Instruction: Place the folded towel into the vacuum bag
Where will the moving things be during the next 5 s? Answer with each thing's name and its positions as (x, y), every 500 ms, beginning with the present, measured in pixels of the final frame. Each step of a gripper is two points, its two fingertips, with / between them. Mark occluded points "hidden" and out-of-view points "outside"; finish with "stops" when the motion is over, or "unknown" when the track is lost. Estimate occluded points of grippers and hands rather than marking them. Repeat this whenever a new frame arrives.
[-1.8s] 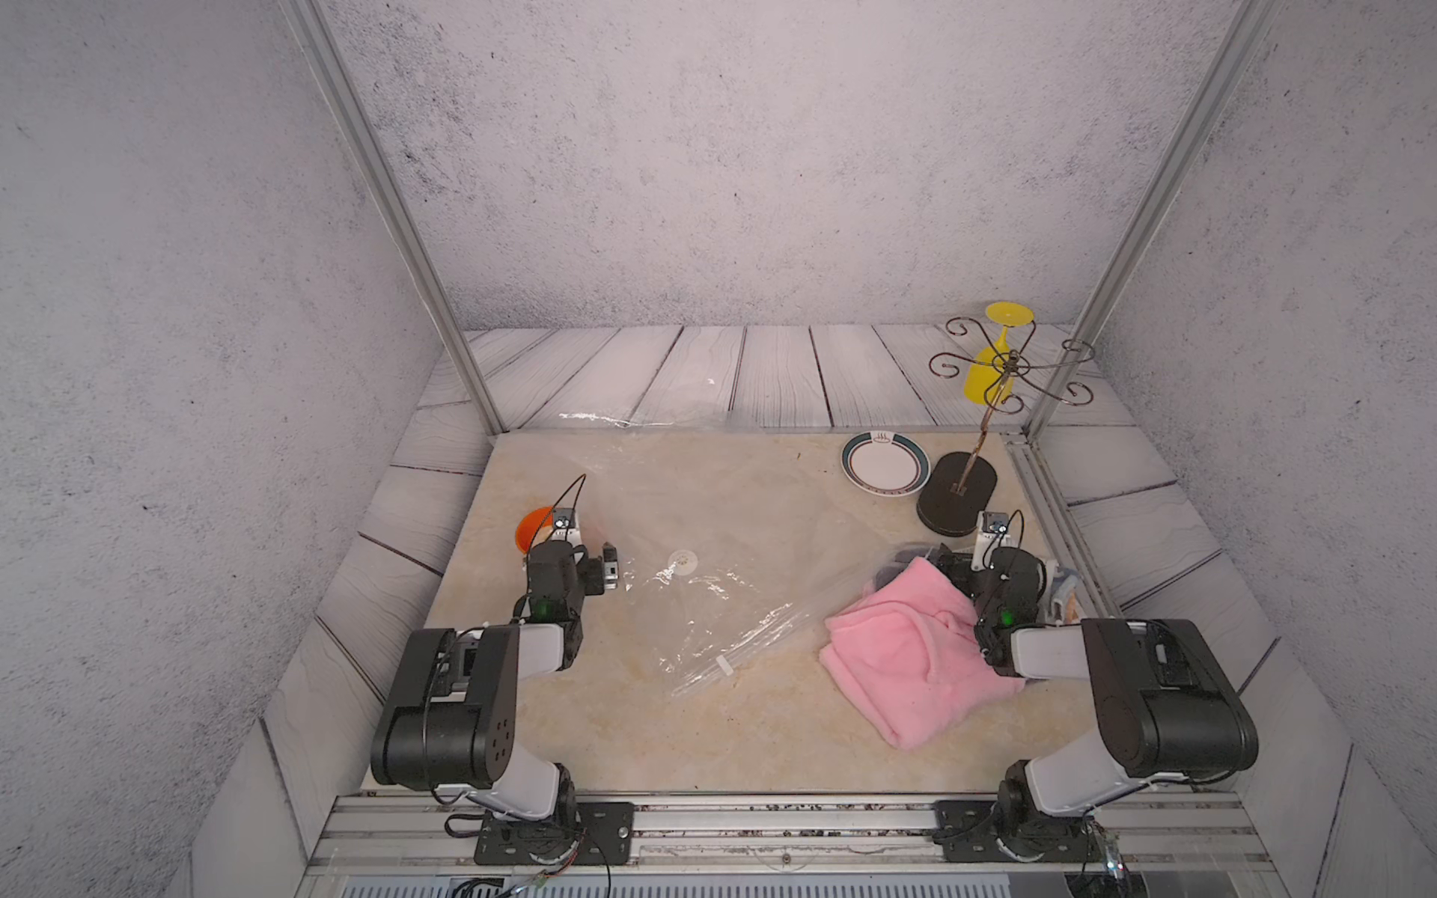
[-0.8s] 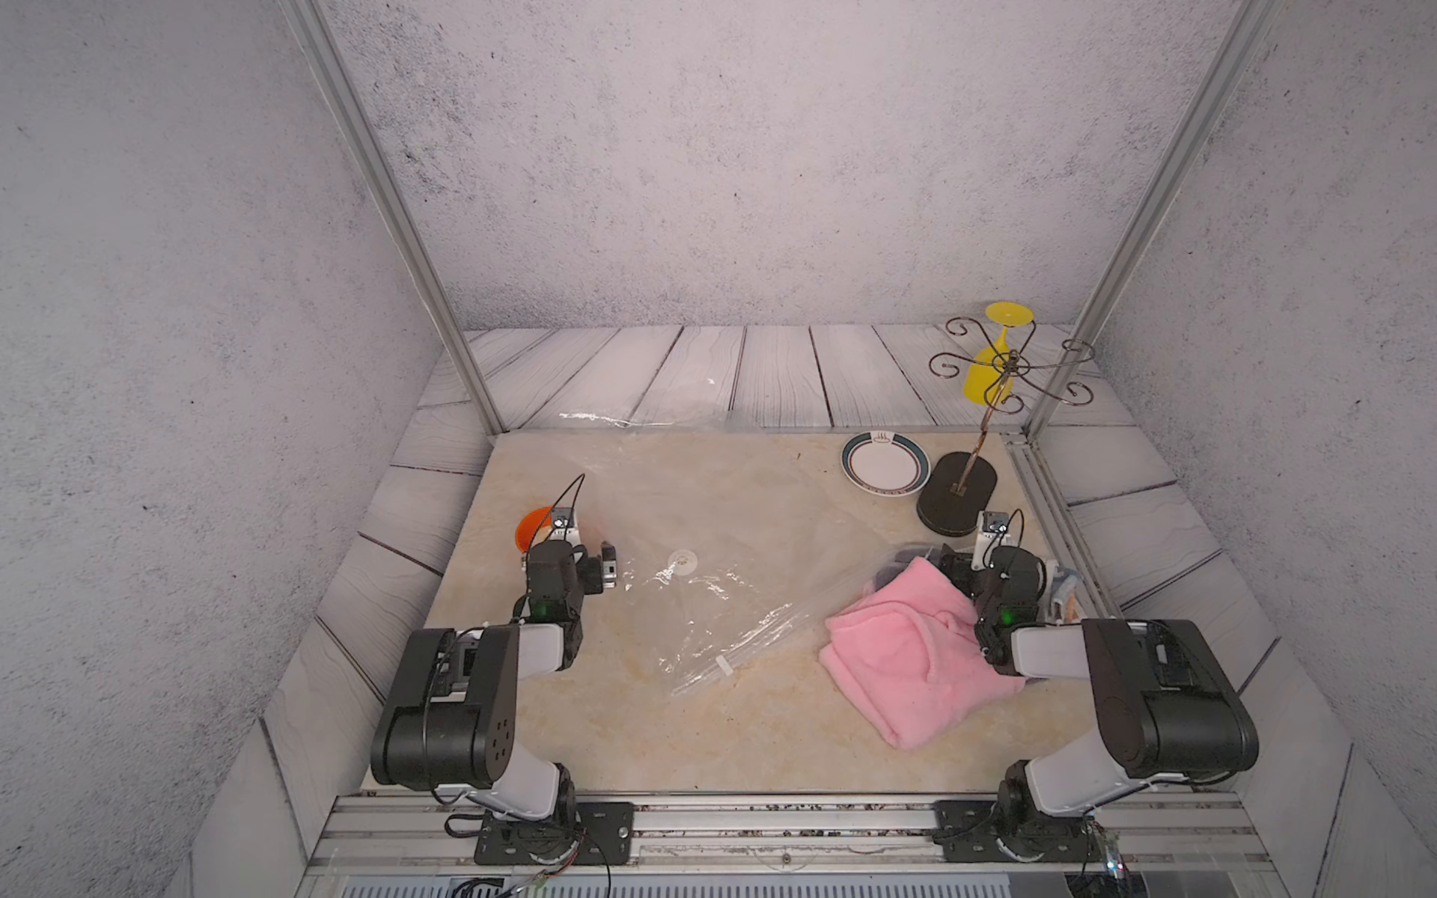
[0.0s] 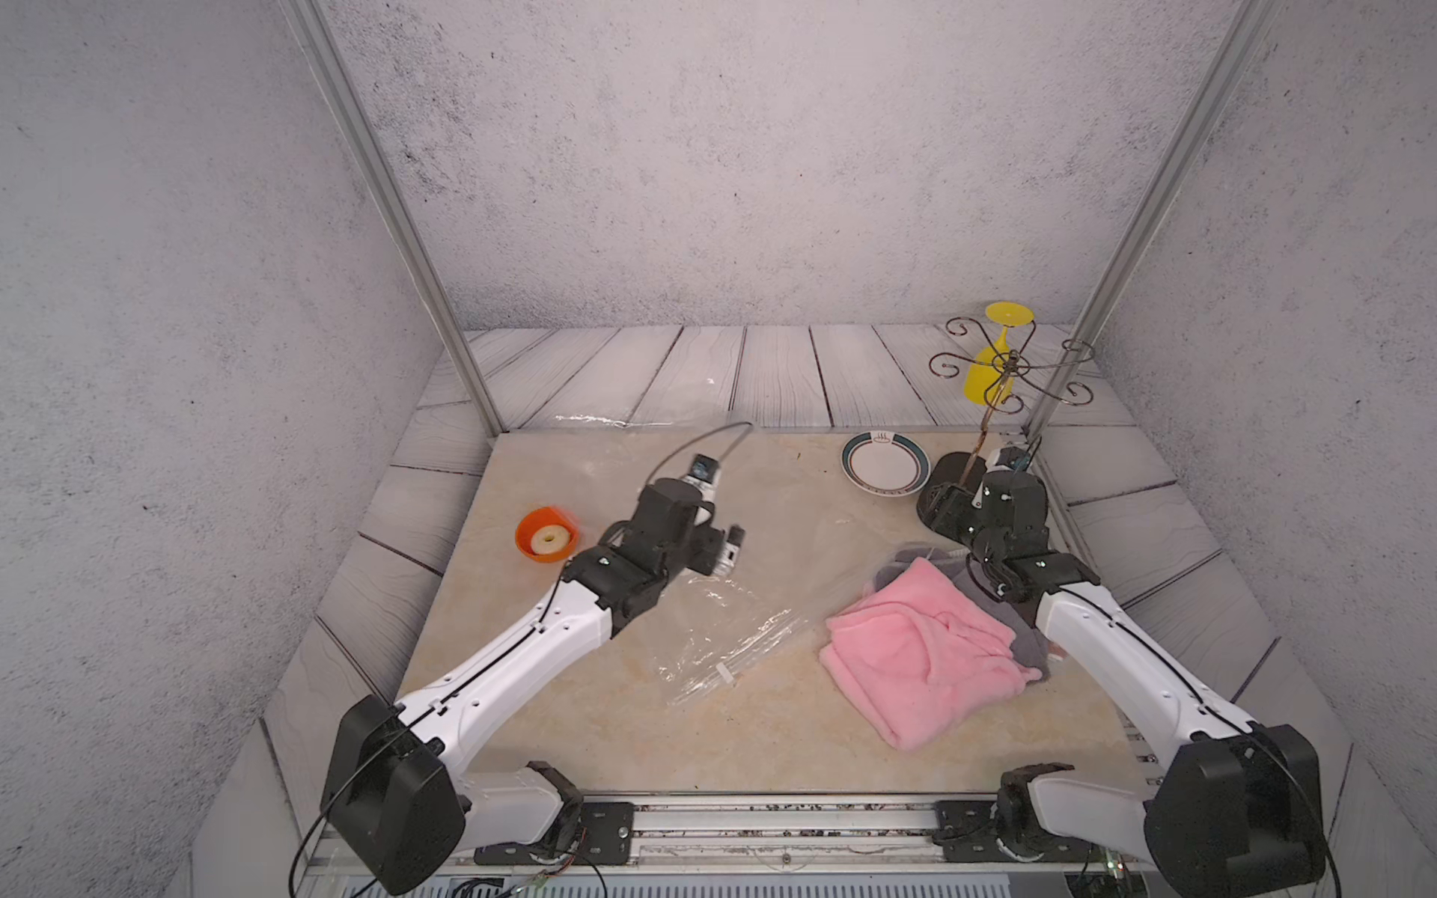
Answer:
large pink towel: (921, 653) (921, 653) (921, 653) (914, 650) (903, 645) (891, 640) (881, 613) (879, 588) (911, 529) (887, 518) (845, 548)
robot's left gripper: (675, 508)/(733, 530) (782, 589)/(807, 645) (784, 583)/(801, 612) (794, 570)/(795, 571) (802, 568)/(804, 569) (822, 582)/(823, 584) (836, 610)/(837, 611) (809, 576)/(810, 577) (794, 575)/(796, 576) (810, 579)/(812, 579) (818, 536)/(819, 537)
robot's right gripper: (933, 491)/(970, 508) (931, 495)/(972, 514) (926, 509)/(968, 530) (965, 558)/(1005, 594) (915, 700)/(966, 732) (886, 674)/(933, 706) (882, 656)/(885, 658) (893, 606)/(894, 607) (930, 524)/(931, 525) (865, 532)/(866, 532) (815, 583)/(816, 584)

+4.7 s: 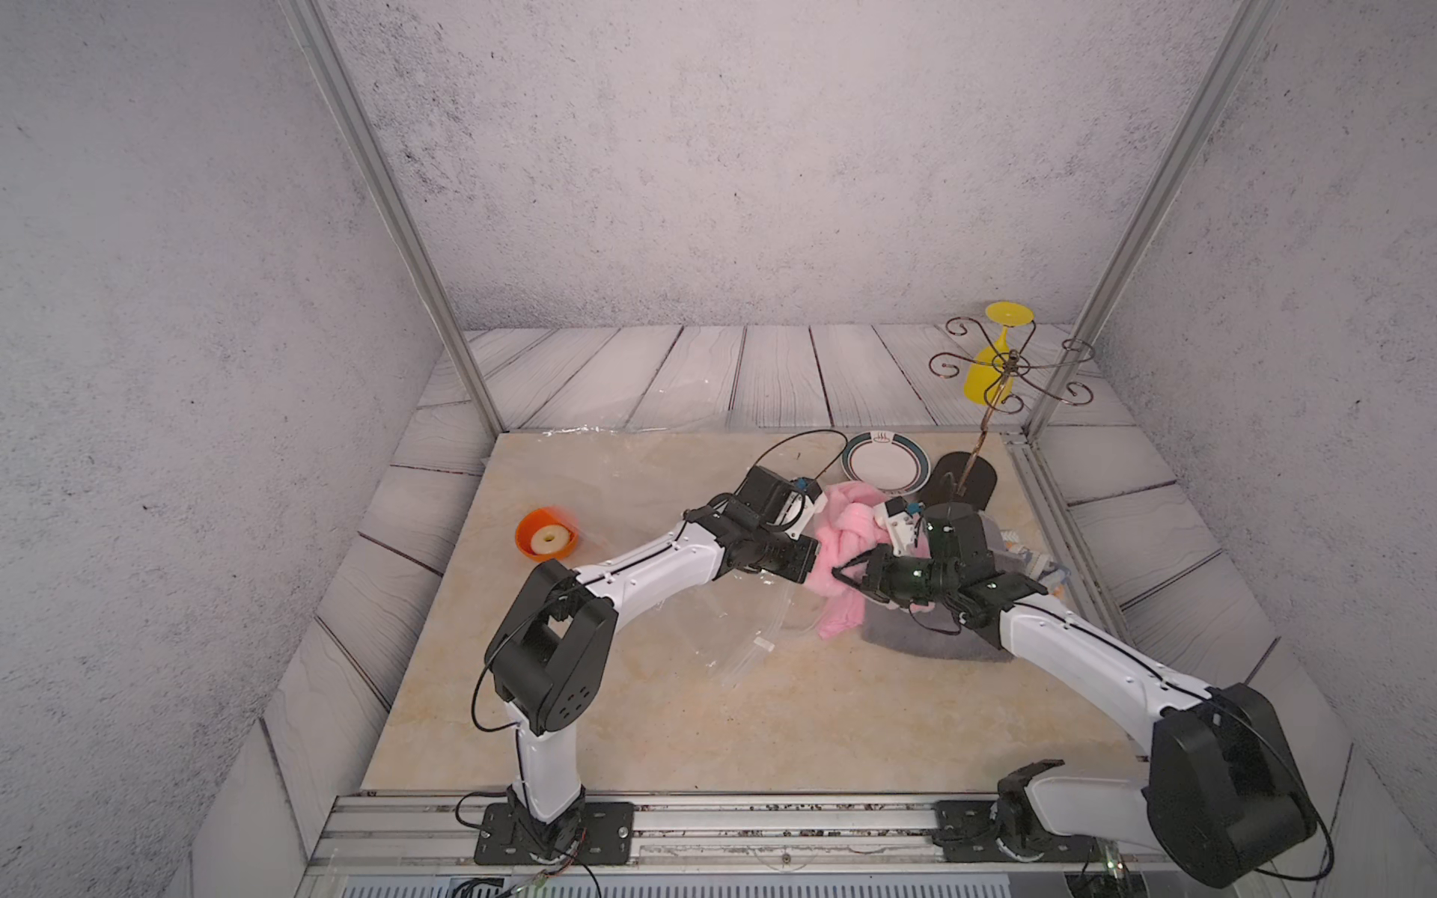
large pink towel: (849, 541) (843, 553) (832, 568) (837, 580) (843, 583) (823, 582) (801, 578) stops
robot's left gripper: (821, 565)/(822, 565) (826, 523)/(827, 523) (832, 491)/(833, 491) (841, 518)/(842, 518) (838, 552)/(839, 552) (848, 542)/(849, 542) (849, 530)/(850, 530) (831, 528)/(832, 528) (832, 527)/(832, 527) (832, 529)/(833, 530) (794, 525)/(796, 526)
robot's right gripper: (832, 572)/(833, 572) (807, 597)/(808, 597) (796, 613)/(798, 614) (805, 594)/(831, 600) (896, 568)/(931, 586) (844, 594)/(863, 604) (804, 560)/(820, 571) (848, 542)/(880, 550) (881, 557)/(898, 562) (875, 545)/(883, 548) (875, 533)/(875, 533)

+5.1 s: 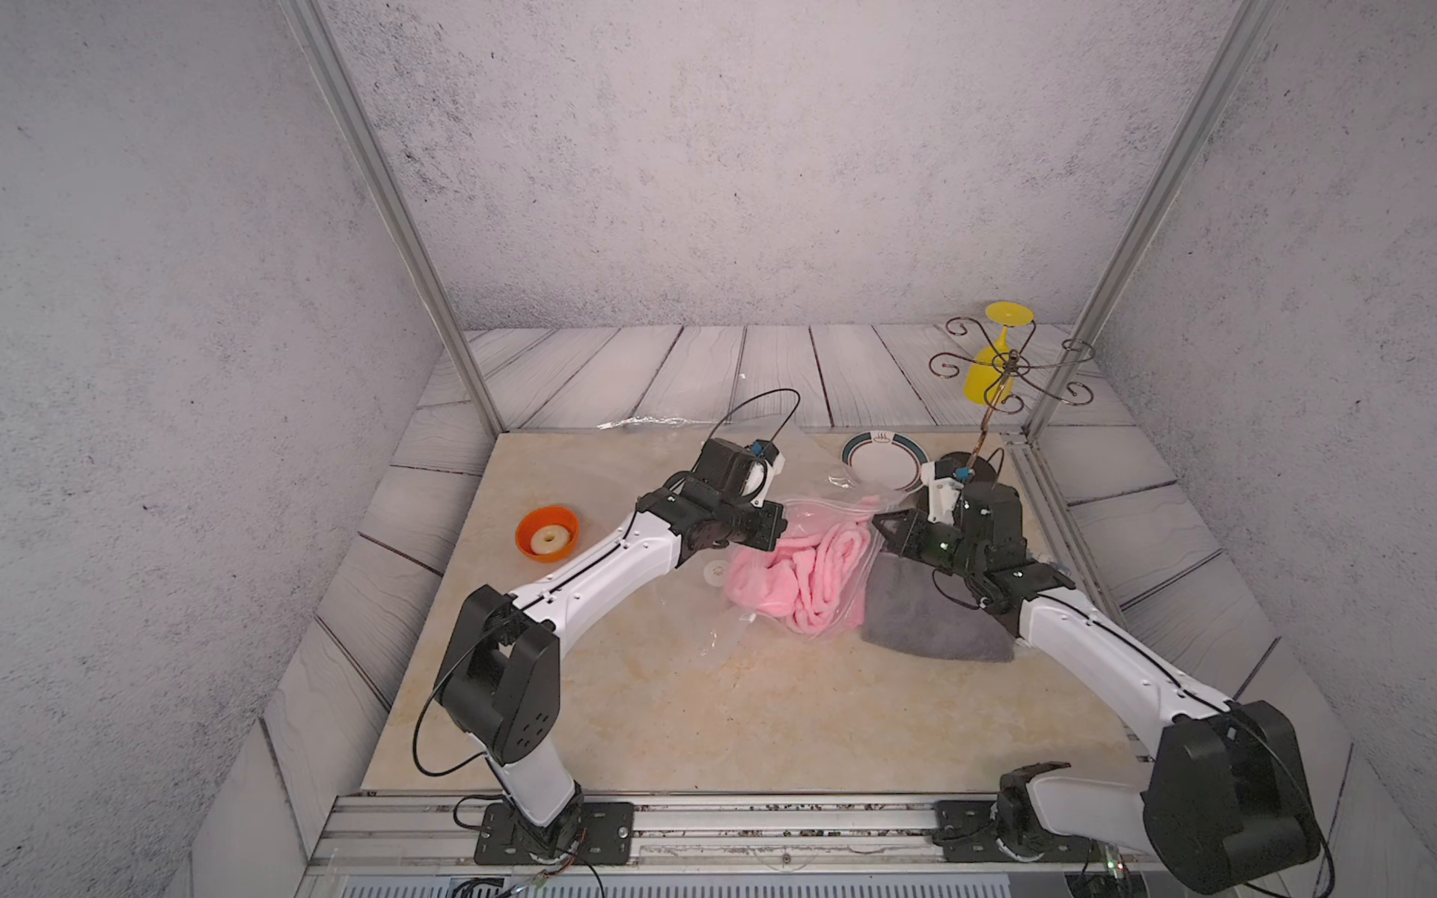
large pink towel: (799, 570) (788, 494) (768, 498) (759, 516) (743, 548) (754, 557) (758, 557) (755, 553) (763, 552) (775, 553) (766, 545)
gray towel: (939, 597) (939, 597) (939, 597) (939, 597) (939, 597) (936, 595) (932, 580) (928, 552) (927, 463) (903, 396) (808, 529)
small pink towel: (876, 597) (876, 597) (876, 597) (876, 597) (876, 597) (876, 597) (869, 591) (873, 580) (882, 573) stops
clear vacuum bag: (734, 530) (763, 483) (752, 485) (768, 494) (768, 514) (781, 537) (783, 535) (777, 528) (785, 528) (798, 532) (783, 522)
robot's left gripper: (783, 524)/(784, 524) (768, 421)/(770, 422) (722, 413)/(723, 412) (728, 453)/(730, 453) (725, 481)/(727, 481) (756, 507)/(757, 507) (759, 509)/(761, 509) (743, 500)/(744, 500) (748, 501)/(750, 501) (797, 518)/(798, 517) (800, 490)/(801, 489)
robot's right gripper: (875, 518)/(875, 519) (881, 446)/(882, 446) (858, 448)/(858, 448) (855, 430)/(855, 431) (938, 558)/(971, 586) (973, 626)/(1009, 669) (943, 610)/(968, 644) (938, 583)/(941, 589) (962, 485)/(965, 490) (895, 416)/(895, 416) (842, 578)/(847, 580)

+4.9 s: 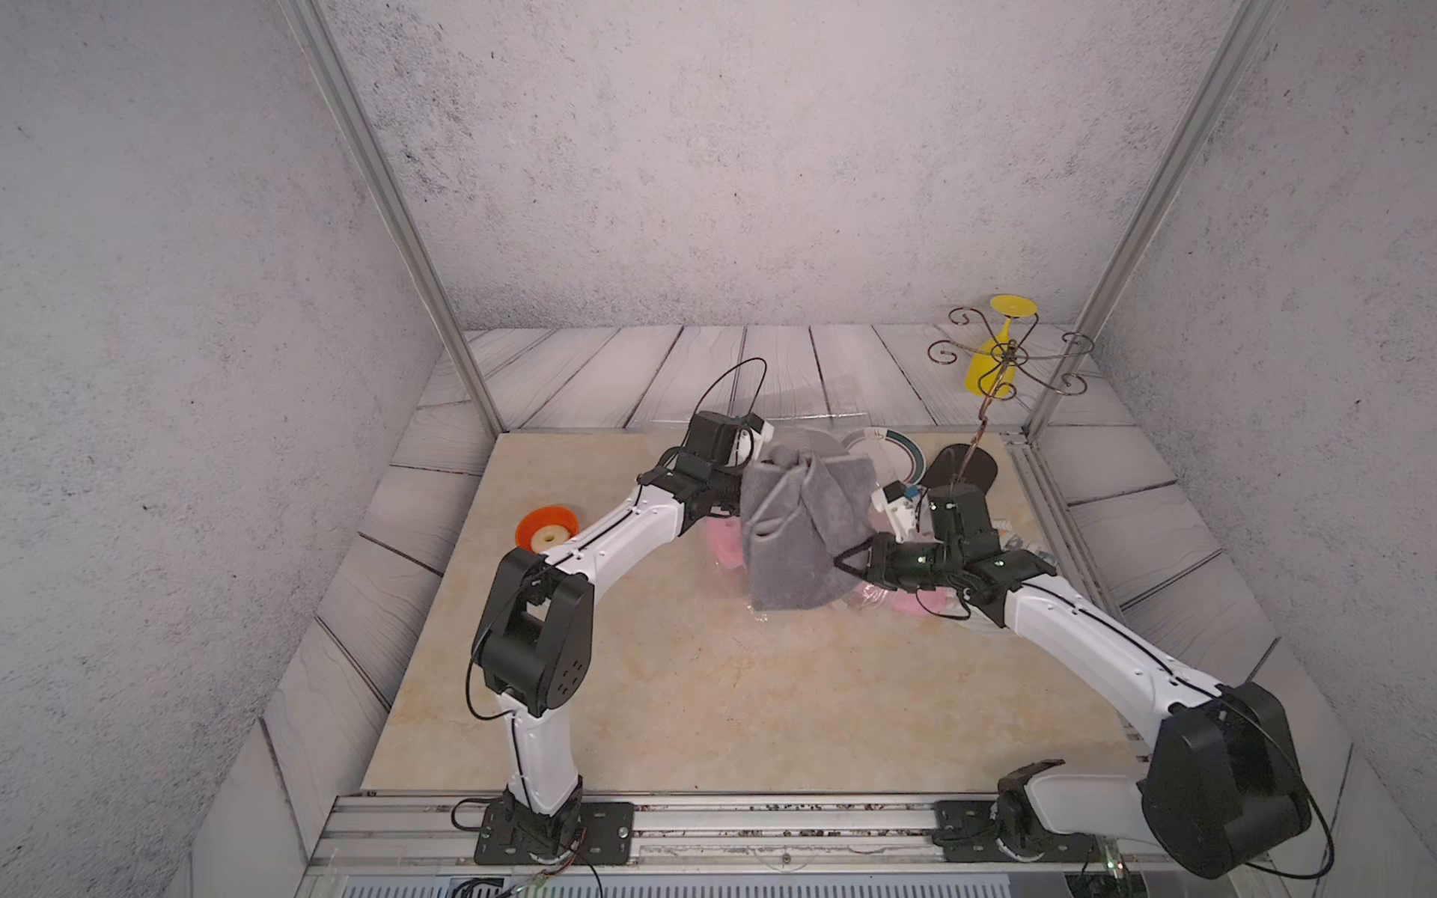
large pink towel: (770, 548) (748, 534) (738, 542) (735, 543) (738, 541) (735, 541) (711, 544) (696, 539) (692, 547) (705, 533) (716, 512)
gray towel: (804, 519) (824, 570) (826, 550) (841, 531) (850, 497) (844, 486) (791, 514) (781, 542) (778, 543) (805, 518) (826, 489)
clear vacuum bag: (786, 523) (770, 516) (761, 516) (762, 516) (772, 502) (769, 500) (736, 511) (713, 519) (713, 521) (728, 508) (739, 494)
robot's left gripper: (799, 492)/(800, 491) (802, 479)/(803, 479) (803, 504)/(804, 504) (802, 535)/(803, 536) (808, 528)/(809, 529) (810, 528)/(812, 528) (791, 460)/(792, 460) (804, 473)/(805, 473) (795, 510)/(796, 511) (807, 535)/(807, 535) (812, 553)/(812, 553)
robot's right gripper: (834, 562)/(838, 563) (861, 593)/(867, 595) (858, 563)/(863, 566) (868, 520)/(869, 525) (894, 479)/(895, 483) (873, 462)/(873, 466) (813, 534)/(817, 536) (812, 564)/(818, 565) (785, 526)/(788, 528) (817, 508)/(822, 512) (815, 477)/(815, 482)

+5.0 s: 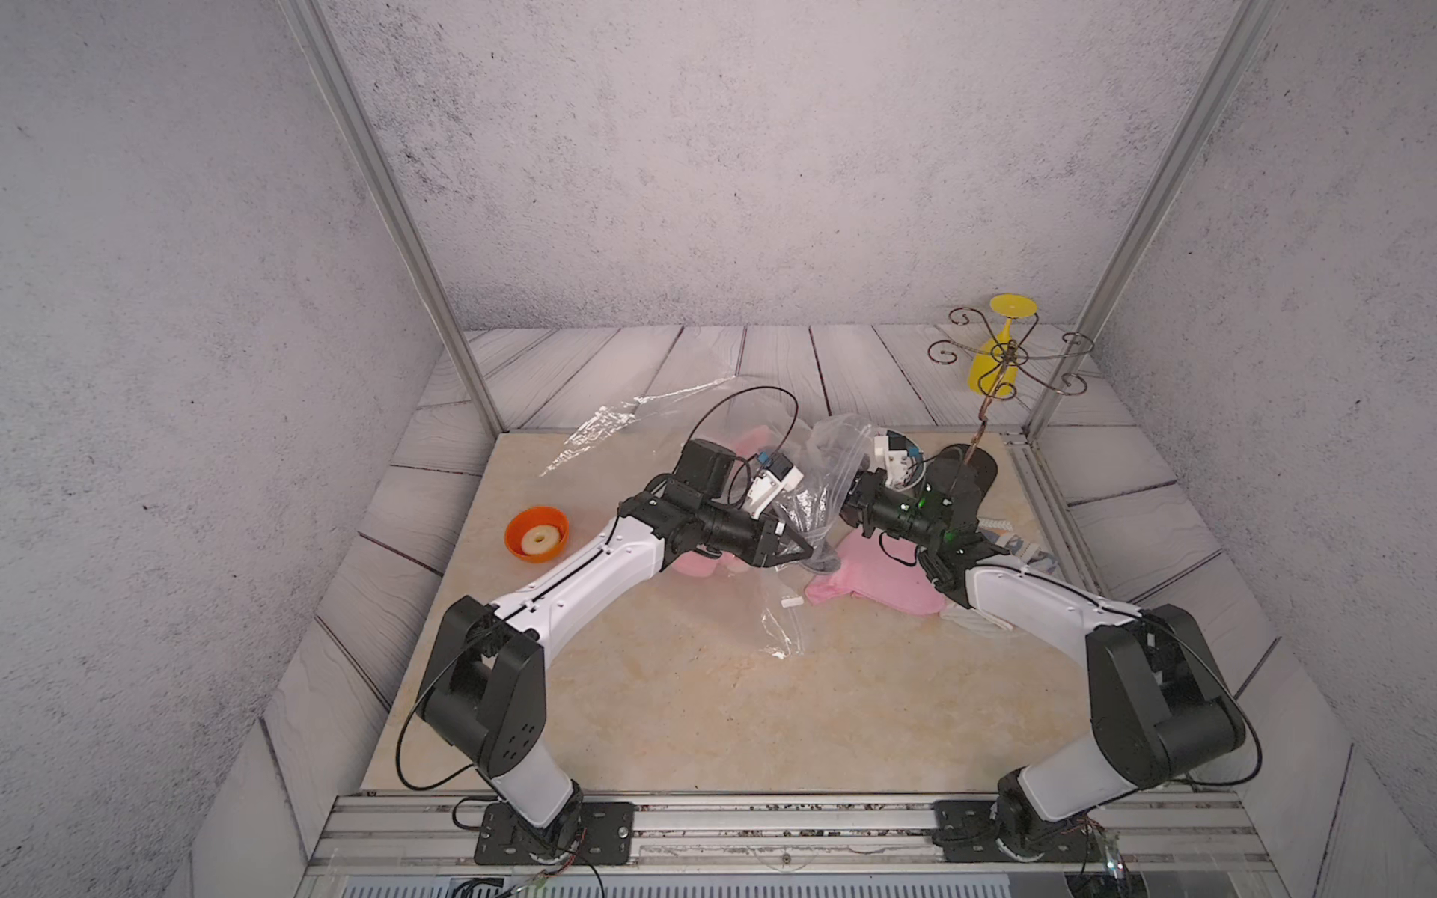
large pink towel: (716, 512) (724, 538) (730, 543) (730, 534) (726, 533) (722, 534) (716, 534) (708, 534) (701, 534) (703, 512) (705, 489)
gray towel: (826, 489) (830, 519) (835, 537) (843, 512) (841, 523) (836, 544) (829, 547) (819, 546) (808, 546) (783, 520) (758, 493)
clear vacuum bag: (739, 494) (754, 511) (761, 521) (761, 506) (767, 516) (773, 533) (772, 534) (766, 531) (761, 528) (758, 498) (755, 469)
robot's left gripper: (812, 553)/(812, 553) (821, 547)/(822, 547) (818, 556)/(819, 557) (837, 590)/(838, 591) (813, 526)/(815, 526) (810, 539)/(811, 539) (810, 542)/(811, 542) (814, 545)/(815, 545) (780, 523)/(781, 523) (754, 511)/(755, 511) (746, 409)/(747, 409)
robot's right gripper: (815, 477)/(815, 482) (835, 501)/(839, 505) (850, 521)/(854, 525) (830, 496)/(832, 501) (841, 528)/(867, 546) (890, 560)/(913, 583) (885, 521)/(900, 536) (881, 515)/(885, 518) (873, 509)/(873, 510) (863, 471)/(863, 471) (869, 421)/(869, 421)

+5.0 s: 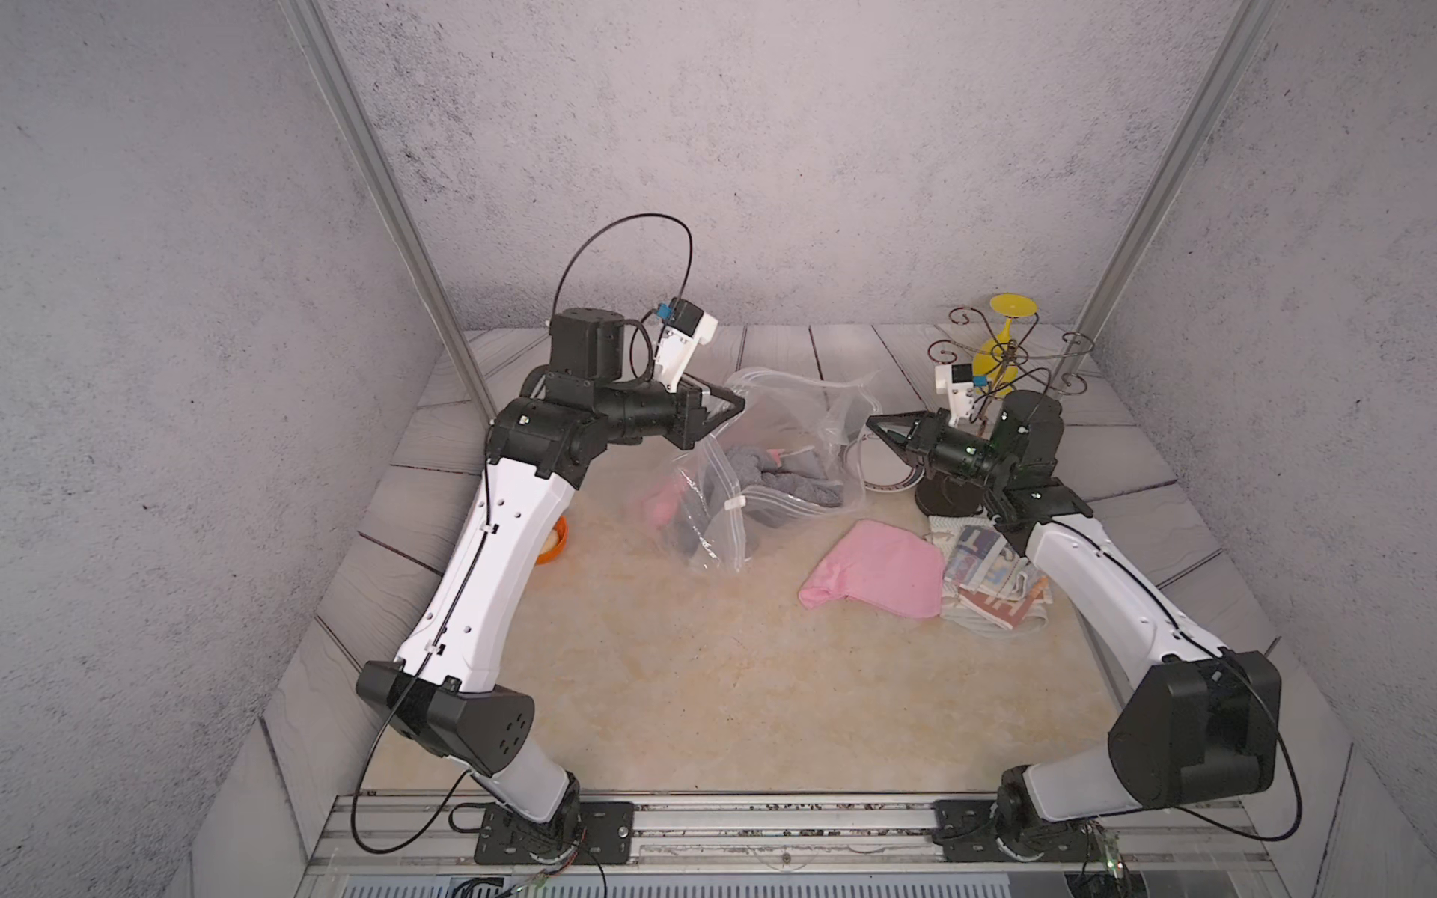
large pink towel: (705, 487) (708, 498) (715, 505) (721, 510) (721, 510) (721, 510) (721, 510) (721, 510) (714, 510) (696, 521) (686, 521)
gray towel: (757, 492) (756, 516) (770, 538) (779, 555) (779, 555) (779, 555) (779, 555) (779, 555) (775, 555) (759, 555) (751, 553)
small pink towel: (880, 570) (880, 570) (880, 570) (881, 570) (884, 570) (883, 563) (904, 526) (921, 459) (822, 528) stops
clear vacuum bag: (754, 467) (760, 491) (768, 511) (775, 525) (775, 525) (775, 525) (775, 525) (775, 525) (766, 525) (741, 523) (733, 521)
robot's left gripper: (743, 405)/(744, 405) (736, 515)/(737, 515) (742, 519)/(743, 518) (740, 519)/(741, 519) (739, 520)/(740, 520) (739, 521)/(740, 521) (739, 522)/(741, 522) (748, 525)/(749, 525) (763, 515)/(764, 515) (784, 480)/(785, 480) (786, 472)/(787, 472)
robot's right gripper: (870, 420)/(870, 421) (894, 481)/(913, 501) (939, 528)/(969, 556) (893, 537)/(928, 564) (866, 549)/(905, 569) (872, 554)/(874, 555) (903, 508)/(904, 509) (928, 428)/(929, 429) (812, 531)/(813, 531) (795, 546)/(796, 546) (806, 546)/(807, 546)

